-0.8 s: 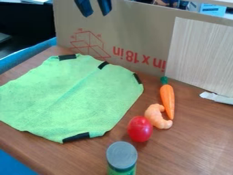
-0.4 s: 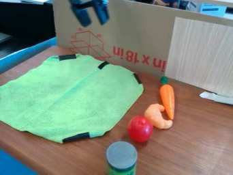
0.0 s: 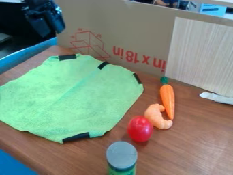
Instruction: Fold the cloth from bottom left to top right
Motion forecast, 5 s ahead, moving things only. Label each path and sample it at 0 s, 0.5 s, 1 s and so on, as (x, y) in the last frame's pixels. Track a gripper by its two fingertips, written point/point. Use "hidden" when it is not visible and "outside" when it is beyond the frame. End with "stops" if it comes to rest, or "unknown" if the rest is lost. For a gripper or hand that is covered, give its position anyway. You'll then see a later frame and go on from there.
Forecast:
green cloth with black tape: (68, 96) (68, 96) (68, 96) (68, 96) (68, 96) (68, 96) (67, 97) (65, 97) (66, 97) (70, 97) (82, 99)
black robot gripper: (45, 36)/(60, 32) (15, 56)/(34, 56) (3, 77)/(24, 76) (0, 83)/(16, 81) (0, 88)/(11, 87) (0, 94)/(6, 92) outside outside outside (19, 71)/(25, 70) (58, 64)/(64, 63)

